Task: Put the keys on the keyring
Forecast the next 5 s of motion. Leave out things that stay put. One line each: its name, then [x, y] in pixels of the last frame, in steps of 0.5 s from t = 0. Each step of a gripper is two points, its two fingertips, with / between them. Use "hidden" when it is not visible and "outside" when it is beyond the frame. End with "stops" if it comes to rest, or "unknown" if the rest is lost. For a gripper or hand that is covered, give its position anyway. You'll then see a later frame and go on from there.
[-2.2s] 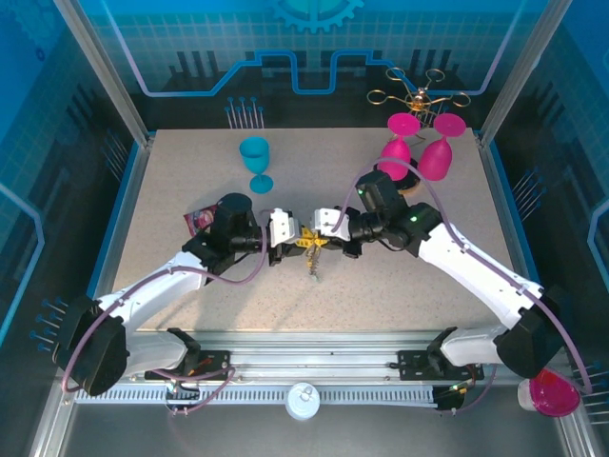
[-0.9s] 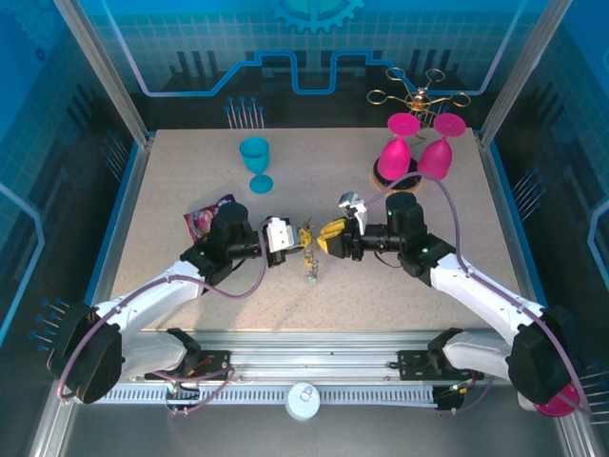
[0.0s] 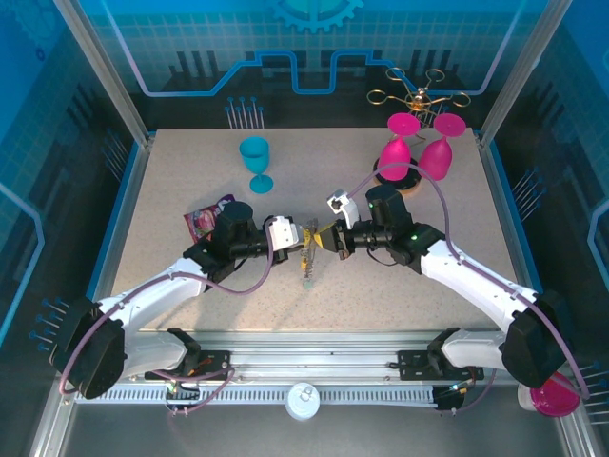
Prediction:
robot's right gripper: [316, 237]/[317, 237] [314, 239]/[319, 234] [314, 239]/[317, 236] [318, 236]/[318, 236] [318, 238]/[323, 233] [326, 242]/[329, 231] [320, 240]/[321, 237] [320, 235]/[320, 234] [320, 242]/[322, 233] [318, 246]/[320, 237] [320, 245]/[320, 239]

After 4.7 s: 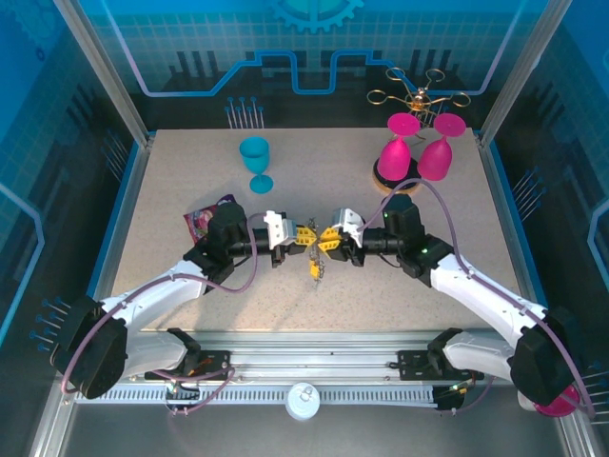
robot's right gripper: [320, 246]/[321, 239] [319, 245]/[320, 237] [331, 239]/[332, 232] [320, 246]/[321, 239] [319, 242]/[319, 241] [315, 245]/[315, 244] [317, 244]/[318, 237] [320, 248]/[321, 240] [318, 248]/[319, 241] [316, 244]/[316, 243] [313, 241]/[313, 240]

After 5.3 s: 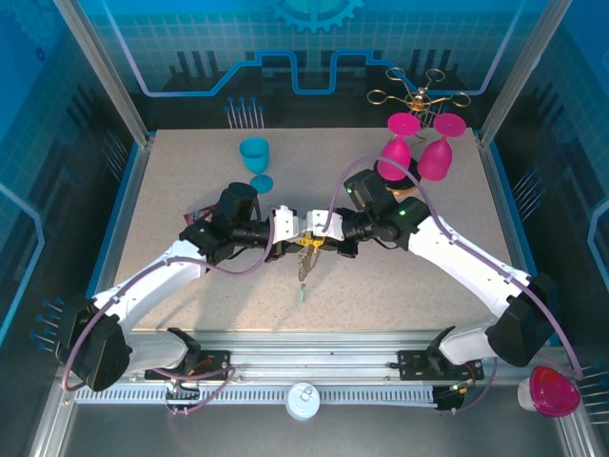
large metal keyring with tagged keys: [306, 263] [310, 265] [309, 259] [308, 250] [299, 252] [304, 253] [311, 249] [312, 250] [314, 249] [310, 248] [315, 254]
key with yellow tag: [314, 249] [313, 251] [317, 249] [317, 247] [312, 249] [314, 244] [318, 240] stops
robot's right gripper: [315, 243]/[315, 242] [316, 247]/[316, 244] [322, 250]/[324, 237] [318, 251]/[320, 242] [308, 248]/[308, 247] [315, 245]/[315, 245] [319, 241]/[319, 240] [321, 235]/[321, 234] [323, 234]/[324, 233] [318, 242]/[318, 241] [320, 234]/[320, 233]

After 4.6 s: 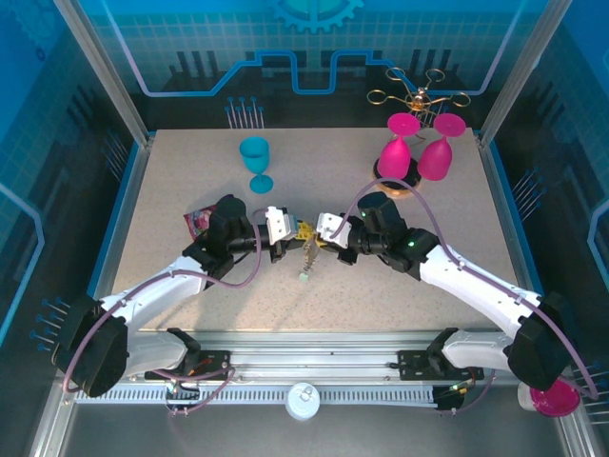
large metal keyring with tagged keys: [309, 248] [317, 255] [318, 256] [313, 255] [314, 253] [318, 252] [328, 250] [326, 247] [286, 249] [265, 259] [288, 275]
key with yellow tag: [318, 243] [320, 240] [324, 242] [321, 241] [320, 240] [323, 239] [328, 237] [321, 237] [282, 240] [272, 256] [315, 277]
robot's left gripper: [314, 233]/[314, 233] [314, 238]/[314, 238] [315, 236]/[315, 236] [315, 236]/[315, 237] [314, 236]/[314, 236] [315, 238]/[315, 238] [313, 228]/[316, 244] [269, 200]/[294, 227] [178, 192]/[216, 187] [170, 202]/[207, 193] [178, 204]/[214, 196]
robot's right gripper: [319, 239]/[319, 238] [320, 235]/[320, 234] [323, 237]/[323, 236] [323, 239]/[323, 238] [320, 232]/[321, 231] [326, 235]/[326, 234] [331, 224]/[331, 223] [337, 217]/[337, 216] [276, 224]/[276, 223] [282, 252]/[282, 251] [333, 270]/[331, 265]

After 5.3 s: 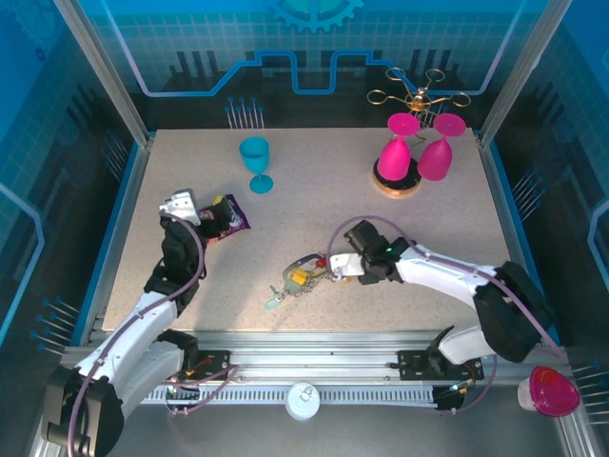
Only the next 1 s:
robot's left gripper: [181, 205]/[217, 198] [191, 216]/[225, 213] [199, 219]/[231, 219]
robot's right gripper: [365, 270]/[363, 254] [394, 222]/[412, 214] [397, 219]/[415, 214]

